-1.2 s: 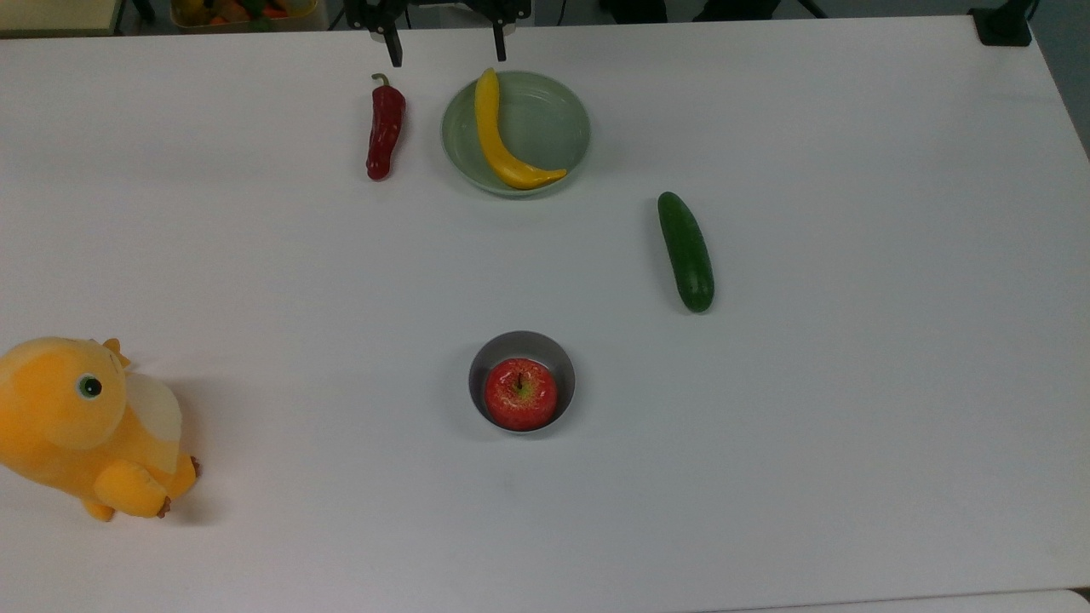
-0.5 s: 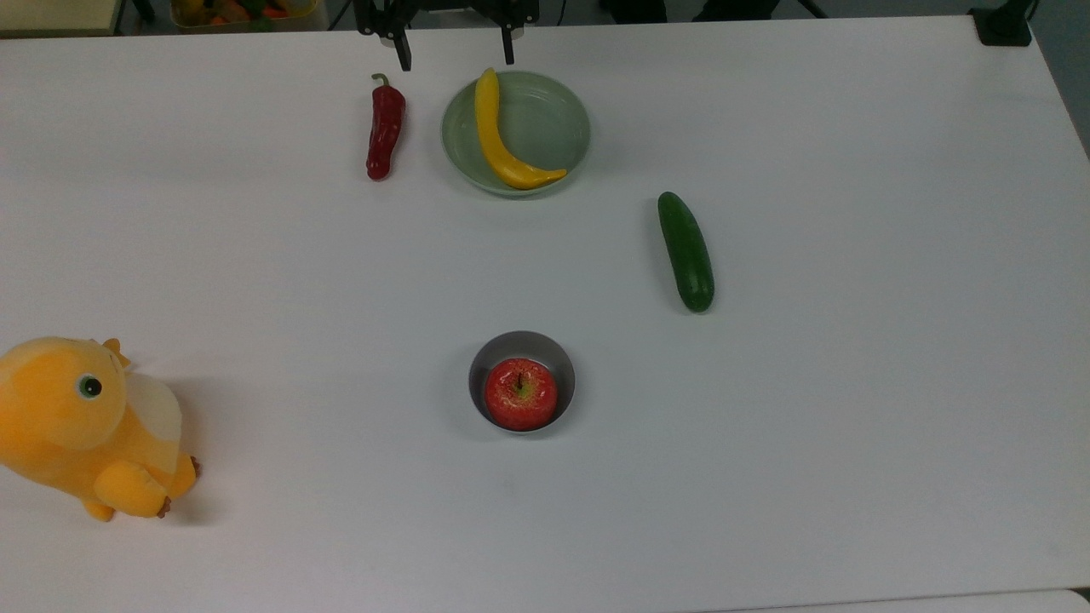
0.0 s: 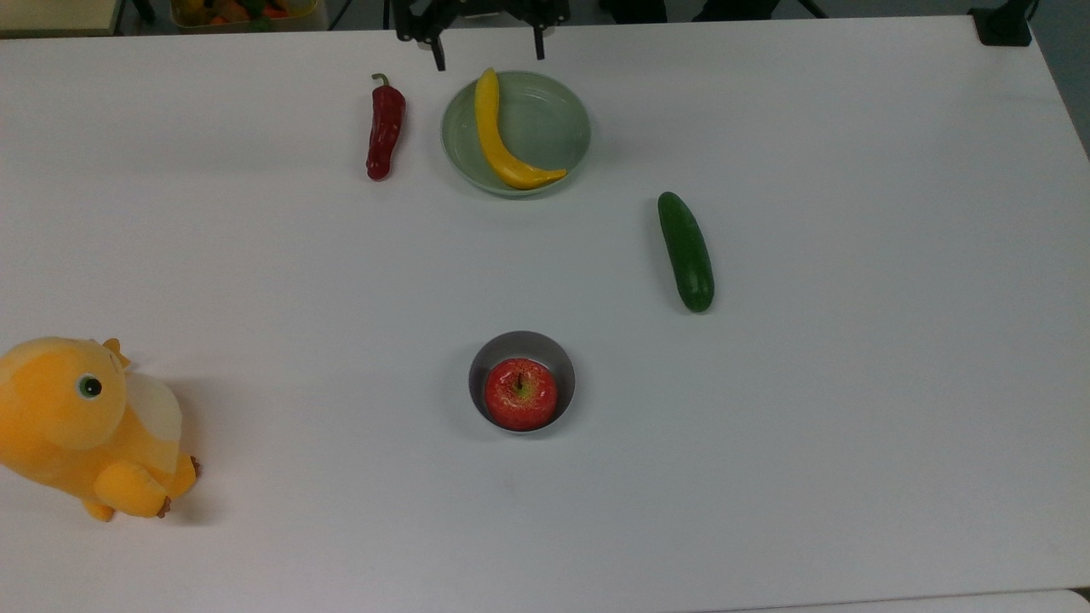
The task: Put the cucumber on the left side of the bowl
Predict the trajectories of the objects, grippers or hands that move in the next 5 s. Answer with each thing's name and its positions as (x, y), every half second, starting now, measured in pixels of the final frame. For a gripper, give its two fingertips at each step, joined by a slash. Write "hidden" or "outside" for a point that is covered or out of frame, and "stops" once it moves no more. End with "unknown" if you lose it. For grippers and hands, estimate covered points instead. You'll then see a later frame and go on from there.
green cucumber: (686, 252) (686, 252) (686, 252) (686, 252) (686, 252) (685, 252) (680, 254) (664, 271) (641, 301) (614, 339) (607, 356)
gripper: (448, 66)/(536, 56) (515, 118)/(596, 102) (584, 161)/(658, 142) (616, 207)/(686, 189) (631, 233)/(699, 219) (640, 242)/(706, 227) (654, 243)/(689, 235) (652, 249)/(686, 242) (615, 291)/(653, 286) (588, 339)/(625, 335) (580, 344)/(629, 338)

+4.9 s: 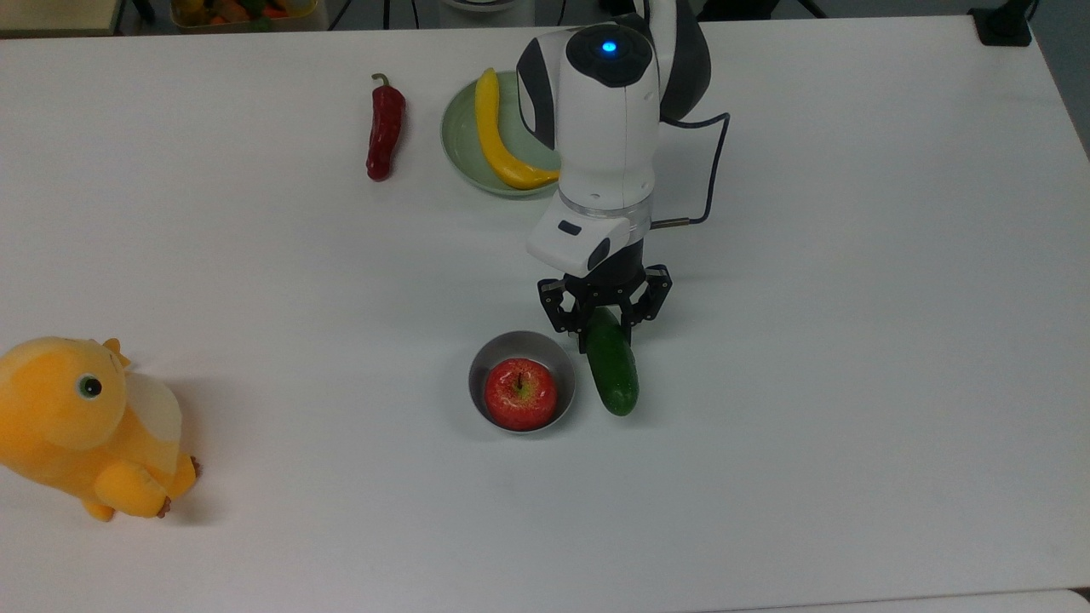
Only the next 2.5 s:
gripper: (585, 345)/(624, 340) (573, 343)/(638, 335) (566, 306)/(647, 302) (496, 140)/(587, 147) outside/(516, 15) (418, 18)/(512, 18)

